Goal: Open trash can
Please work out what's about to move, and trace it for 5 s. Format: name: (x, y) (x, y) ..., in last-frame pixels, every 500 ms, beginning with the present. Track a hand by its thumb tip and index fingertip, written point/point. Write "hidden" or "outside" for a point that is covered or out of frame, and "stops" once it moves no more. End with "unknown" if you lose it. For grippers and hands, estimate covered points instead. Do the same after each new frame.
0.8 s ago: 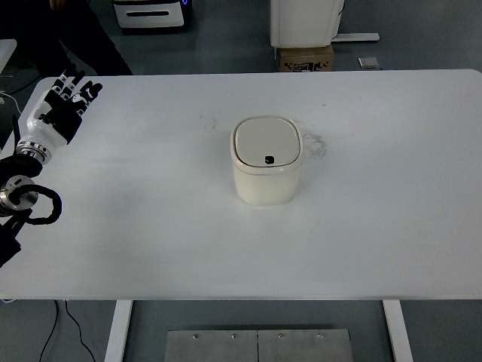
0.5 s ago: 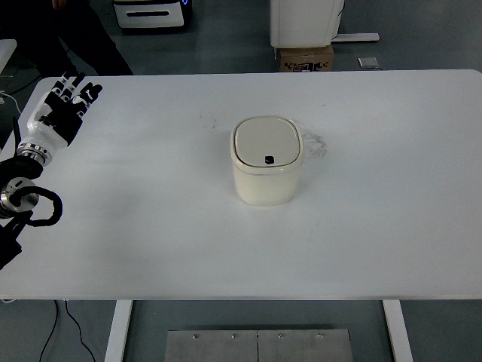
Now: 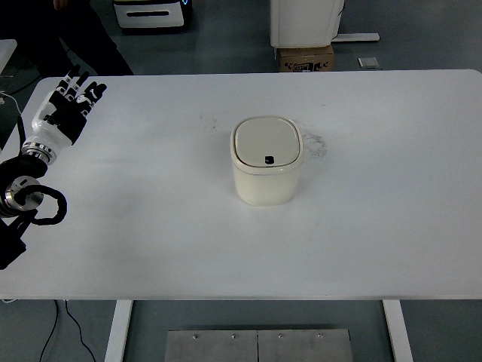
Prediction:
black and white robot hand: (105, 86)/(95, 83) (113, 81)/(103, 75) (121, 76)/(111, 68) (187, 81)/(181, 65) (212, 126)/(245, 61) (225, 151)/(277, 96) (230, 171)/(288, 122) (227, 176)/(284, 131) (227, 180)/(283, 136) (233, 186)/(289, 143) (236, 190)/(293, 147)

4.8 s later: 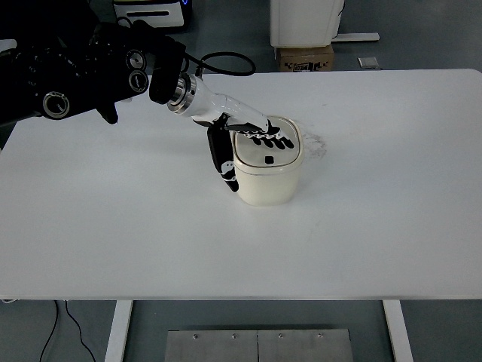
small cream trash can with hinged lid: (267, 160) (266, 159) (266, 159) (266, 157) (264, 149) (264, 145) stops
black and white robot hand: (236, 190)/(293, 147) (235, 191)/(292, 148) (235, 191)/(292, 148) (235, 181)/(289, 136) (236, 131)/(274, 77) (199, 85)/(219, 35) (104, 48)/(104, 16) outside outside outside (24, 112)/(14, 104)

